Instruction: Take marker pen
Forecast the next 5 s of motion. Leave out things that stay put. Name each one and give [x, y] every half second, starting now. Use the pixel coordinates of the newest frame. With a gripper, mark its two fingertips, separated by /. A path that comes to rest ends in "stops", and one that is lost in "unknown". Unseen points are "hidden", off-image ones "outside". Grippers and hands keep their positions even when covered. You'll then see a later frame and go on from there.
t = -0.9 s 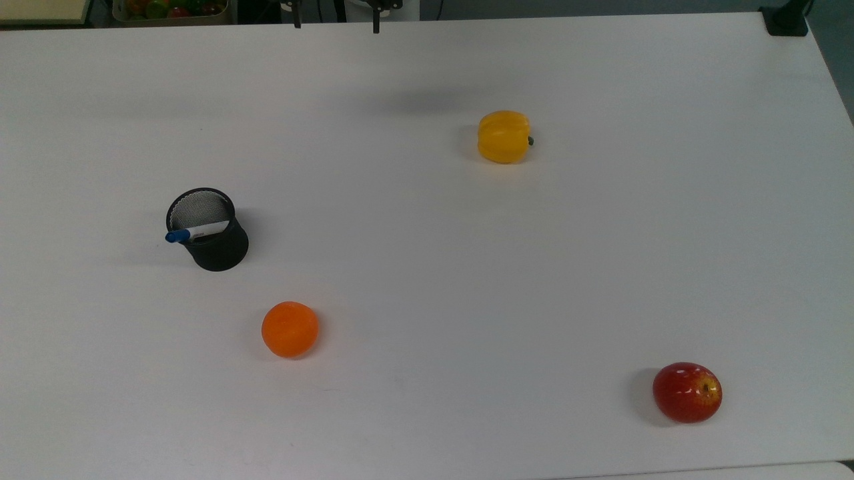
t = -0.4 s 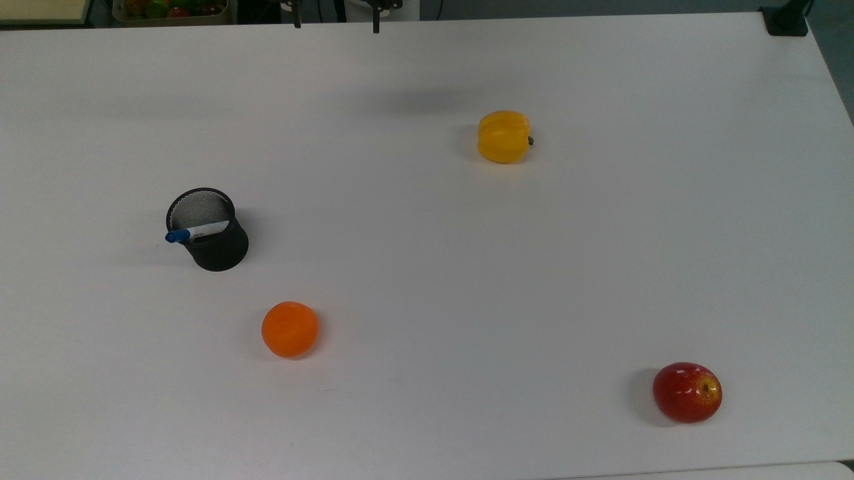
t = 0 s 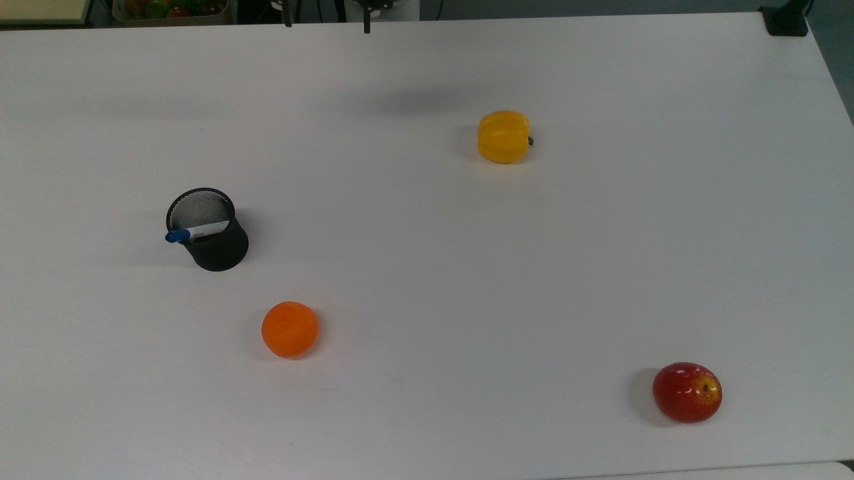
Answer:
white marker with blue cap: [200, 231] [200, 231] [200, 231] [200, 231] [200, 231] [200, 231] [200, 231] [190, 230] [171, 215] [162, 181] [276, 141]
gripper: [291, 23]/[362, 28] [239, 20]/[310, 27] [180, 82]/[249, 94] [154, 152]/[219, 171] [156, 212]/[211, 231] [163, 234]/[194, 245] [168, 239]/[191, 247] [169, 241]/[181, 245] [146, 224]/[159, 229] [128, 176]/[142, 181] [270, 160]/[283, 162]

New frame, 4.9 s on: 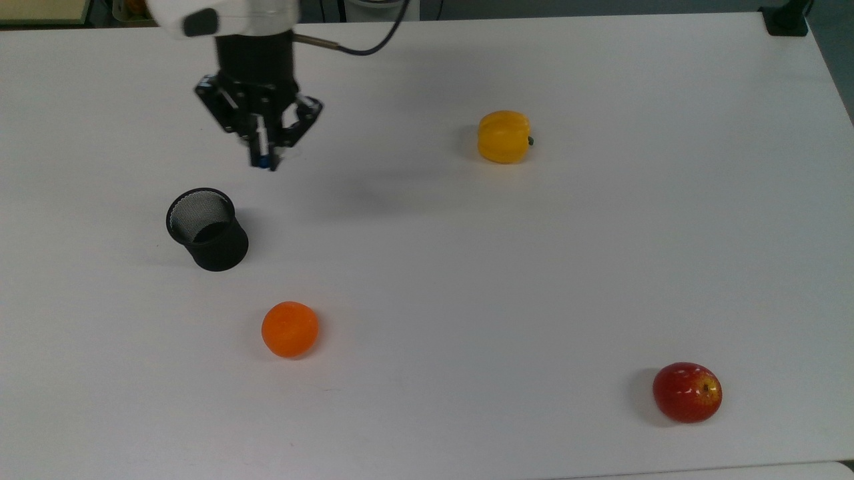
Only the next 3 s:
white marker with blue cap: [264, 144] [364, 117] [389, 138] [406, 163] [424, 179] [407, 177] [420, 179]
gripper: [252, 164]/[266, 167] [361, 133]/[373, 134] [392, 148]/[403, 149] [394, 176]/[408, 177] [374, 172]/[428, 174] [352, 102]/[420, 107] [287, 13]/[359, 21]

